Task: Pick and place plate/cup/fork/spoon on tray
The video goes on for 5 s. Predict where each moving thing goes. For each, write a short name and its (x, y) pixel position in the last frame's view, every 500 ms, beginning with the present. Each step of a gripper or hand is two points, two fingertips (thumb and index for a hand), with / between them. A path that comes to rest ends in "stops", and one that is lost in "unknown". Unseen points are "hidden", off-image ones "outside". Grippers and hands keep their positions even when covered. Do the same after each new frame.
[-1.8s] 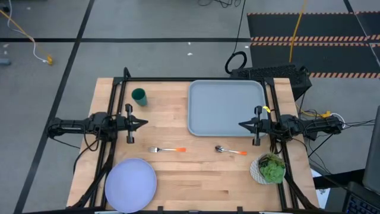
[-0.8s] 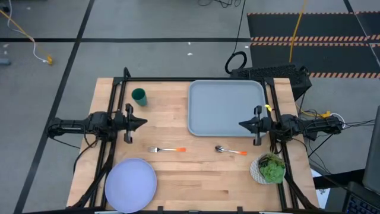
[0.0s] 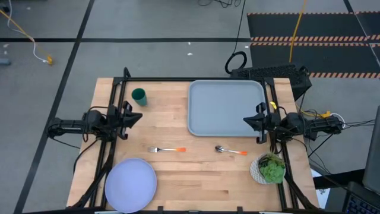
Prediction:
robot's left gripper: (142, 114)/(142, 116) (145, 109)/(145, 113) (159, 102)/(161, 107) (159, 99)/(161, 103) (161, 102)/(163, 106) (154, 95)/(157, 99) (146, 96)/(149, 99) (141, 96)/(144, 99) (140, 94)/(143, 97) (140, 94)/(143, 97) (142, 97)/(144, 100)
robot's right gripper: (244, 119)/(244, 119) (241, 118)/(242, 112) (229, 117)/(230, 109) (217, 120)/(218, 112) (214, 119)/(215, 112) (214, 122)/(215, 115) (208, 111)/(210, 103) (208, 105)/(210, 98) (209, 107)/(211, 99) stops

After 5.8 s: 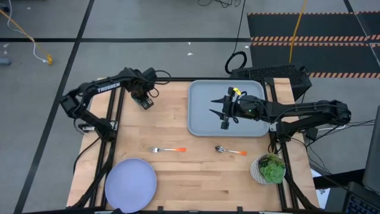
human hand: outside outside outside outside outside outside outside outside (179, 212)/(188, 206) (176, 209)/(187, 198) outside
robot's left gripper: (141, 97)/(143, 99) (143, 100)/(143, 100) (161, 89)/(161, 89) (177, 84)/(177, 84) (187, 87)/(187, 88) (192, 89)/(192, 89) (197, 88)/(197, 88) (196, 91)/(196, 91) (196, 88)/(195, 88) (193, 77)/(193, 78) (193, 86)/(193, 86)
robot's right gripper: (210, 108)/(211, 101) (212, 108)/(214, 100) (219, 98)/(222, 91) (224, 97)/(227, 90) (226, 98)/(229, 91) (226, 98)/(229, 91) (226, 100)/(229, 93) (227, 111)/(230, 104) stops

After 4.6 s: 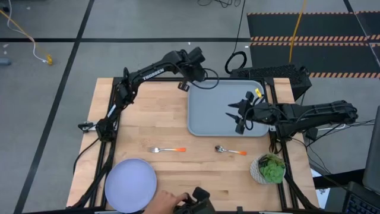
gray-blue tray: (227, 108) (227, 108) (227, 108) (227, 108) (227, 108) (226, 109) (221, 110) (216, 112) (208, 116) (200, 122) (201, 126)
robot's left gripper: (194, 78)/(194, 78) (193, 84)/(193, 84) (194, 82)/(194, 82) (187, 84)/(186, 85) (187, 87)/(187, 87) (188, 89)/(188, 89) stops
robot's right gripper: (226, 112)/(229, 105) (228, 113)/(230, 106) (230, 126)/(231, 120) (235, 137)/(236, 130) (237, 138)/(237, 131) (234, 137)/(234, 133) (231, 137)/(231, 135) (223, 140)/(223, 139) (212, 145)/(212, 144) (206, 153)/(206, 152) (207, 157)/(207, 155)

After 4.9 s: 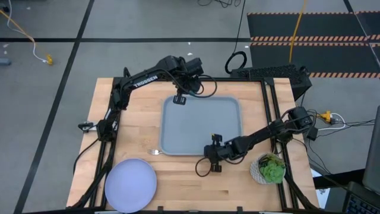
green cup: (192, 88) (192, 89) (186, 88) (179, 90) (175, 96) (175, 101) stops
robot's left gripper: (187, 91)/(187, 91) (187, 91)/(187, 91) (182, 88)/(182, 88) (175, 94)/(175, 94) (173, 98)/(173, 99) (173, 104)/(173, 105) (174, 105)/(174, 106) (175, 104)/(175, 106) (172, 106)/(172, 108) (185, 99)/(185, 101) (209, 95)/(209, 97)
robot's right gripper: (207, 156)/(207, 155) (206, 160)/(206, 154) (209, 146)/(209, 137) (229, 116)/(232, 108) (234, 115)/(237, 106) (235, 113)/(239, 104) (235, 113)/(239, 104) (235, 113)/(239, 105) (235, 113)/(239, 105) (236, 112)/(240, 104) (242, 108)/(247, 101)

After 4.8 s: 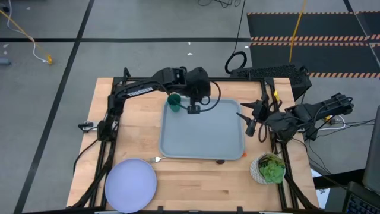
robot's left gripper: (204, 95)/(204, 97) (225, 91)/(225, 93) (228, 86)/(228, 88) (230, 70)/(230, 73) (192, 75)/(193, 78) (162, 95)/(162, 96) (158, 117)/(158, 118) (152, 138)/(152, 140) (151, 135)/(151, 136) (146, 138)/(146, 139) (147, 139)/(147, 140)
robot's right gripper: (238, 112)/(242, 104) (243, 109)/(248, 102) (246, 109)/(251, 103) (242, 109)/(247, 102) (243, 112)/(247, 105) (240, 112)/(244, 105) (239, 112)/(243, 104) (235, 109)/(238, 101) (235, 114)/(237, 106) (245, 108)/(247, 102) (247, 119)/(247, 112)

